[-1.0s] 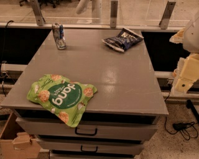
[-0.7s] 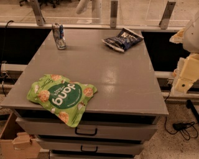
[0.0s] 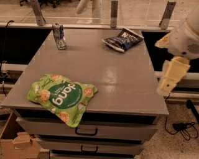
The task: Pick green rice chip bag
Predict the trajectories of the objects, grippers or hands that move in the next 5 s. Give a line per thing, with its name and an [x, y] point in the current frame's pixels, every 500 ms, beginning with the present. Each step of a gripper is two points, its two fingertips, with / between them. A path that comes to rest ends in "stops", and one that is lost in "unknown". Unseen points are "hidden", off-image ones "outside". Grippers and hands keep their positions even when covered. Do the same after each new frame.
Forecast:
green rice chip bag: [62, 97] [62, 97] [62, 97] [62, 97] [62, 97] [62, 97] [62, 97] [59, 97] [58, 94] [58, 89] [64, 74]
robot gripper: [156, 45]/[162, 94] [122, 51]/[130, 93] [106, 54]/[114, 94] [95, 57]/[100, 97] [79, 61]/[83, 100] [72, 67]/[74, 104] [67, 75]/[68, 107] [66, 81]/[66, 100] [65, 81]/[65, 88] [65, 79]/[64, 84] [69, 64]/[69, 68]

